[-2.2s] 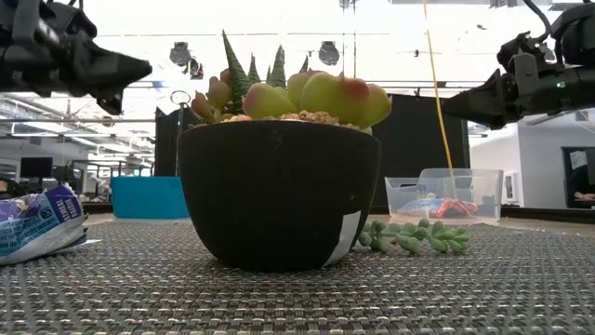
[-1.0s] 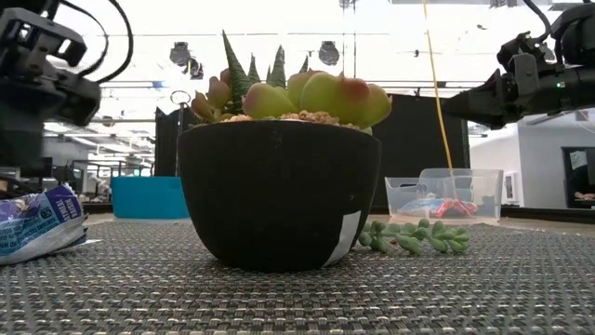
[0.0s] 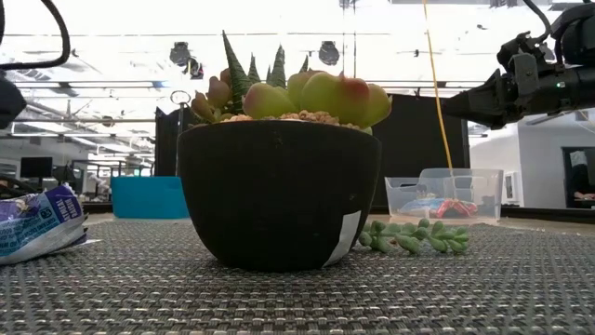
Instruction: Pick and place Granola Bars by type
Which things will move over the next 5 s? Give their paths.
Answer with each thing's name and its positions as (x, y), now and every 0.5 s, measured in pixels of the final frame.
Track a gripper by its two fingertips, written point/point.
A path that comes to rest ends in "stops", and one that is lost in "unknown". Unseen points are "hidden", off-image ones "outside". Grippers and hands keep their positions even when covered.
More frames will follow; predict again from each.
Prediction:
purple and green granola bar: hidden hidden hidden hidden hidden hidden (64, 146) (98, 118) (132, 90) (160, 75) (163, 109)
robot's left gripper: outside outside outside outside outside outside (146, 114)/(147, 113) (211, 54)/(212, 54) (186, 49)/(185, 48) (177, 64)/(176, 63) (174, 88)/(174, 88)

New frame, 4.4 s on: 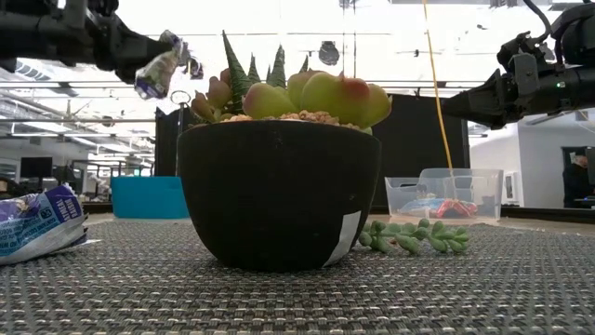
purple and green granola bar: (159, 68) (162, 102) (165, 136) (165, 169) (156, 177) hidden hidden hidden hidden hidden hidden
robot's left gripper: (175, 51)/(175, 51) (178, 82)/(178, 81) (164, 119)/(165, 118) (167, 164)/(168, 164) (157, 168)/(158, 168) (155, 168)/(161, 167) (193, 142)/(196, 135) (143, 107)/(137, 92) (45, 176)/(39, 157) (45, 163)/(28, 142) (66, 206)/(59, 192)

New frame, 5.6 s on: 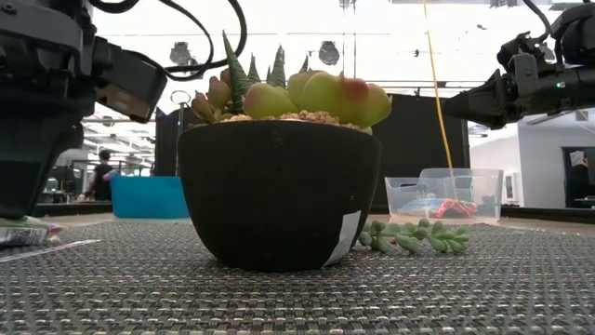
purple oatmeal raisin granola bar: (17, 232) (4, 229) (3, 230) (4, 225) (9, 222) (17, 221) (38, 205) (115, 127) (176, 71) (172, 102) (169, 134)
robot's left gripper: (19, 217)/(12, 214) outside outside outside outside outside (49, 221)/(49, 221) (190, 78)/(190, 77) (182, 52)/(182, 52) (174, 87)/(174, 87) (171, 104)/(171, 104)

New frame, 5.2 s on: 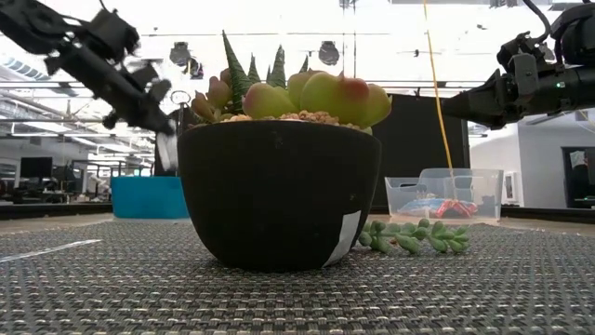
black pot of succulents: (281, 171) (281, 171) (281, 171) (281, 171) (281, 171) (281, 171) (281, 171) (281, 171) (284, 171) (302, 173) (309, 173)
green succulent sprig: (413, 236) (413, 236) (413, 236) (413, 236) (413, 236) (413, 236) (413, 236) (413, 236) (416, 236) (431, 236) (438, 236)
grey woven placemat: (297, 274) (297, 274) (297, 274) (297, 274) (297, 274) (297, 274) (297, 274) (297, 274) (300, 274) (311, 272) (316, 271)
robot's left gripper: (173, 133)/(173, 133) (177, 175)/(178, 175) (183, 176)/(185, 175) (197, 159)/(202, 153) (179, 66)/(171, 43) outside outside outside outside outside outside

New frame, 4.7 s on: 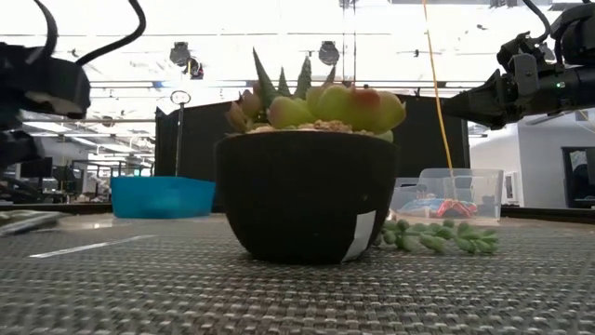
robot's left gripper: outside (17, 227)/(17, 227) (70, 203)/(70, 203) (3, 161)/(5, 163) outside outside outside outside outside/(20, 203) outside/(23, 215) (0, 228)/(19, 222)

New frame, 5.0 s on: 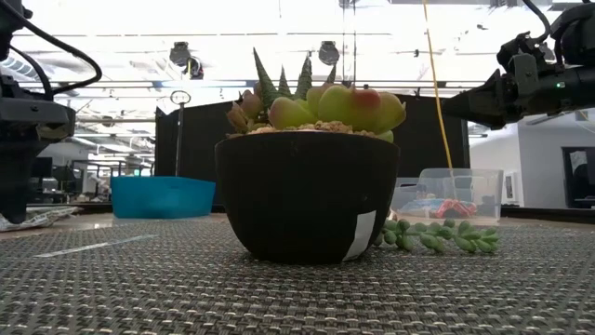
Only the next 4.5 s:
silver and green granola bar: (28, 218) (68, 162) (108, 107) (138, 94) (156, 114) (158, 145) (154, 169) hidden hidden hidden
robot's left gripper: (0, 228)/(19, 222) (22, 219)/(24, 218) (104, 127)/(105, 126) (154, 88)/(155, 88) (164, 112)/(164, 111) (162, 144)/(163, 144) (157, 179)/(158, 179) (153, 187)/(159, 187) (164, 175)/(171, 174) (199, 83)/(199, 76)

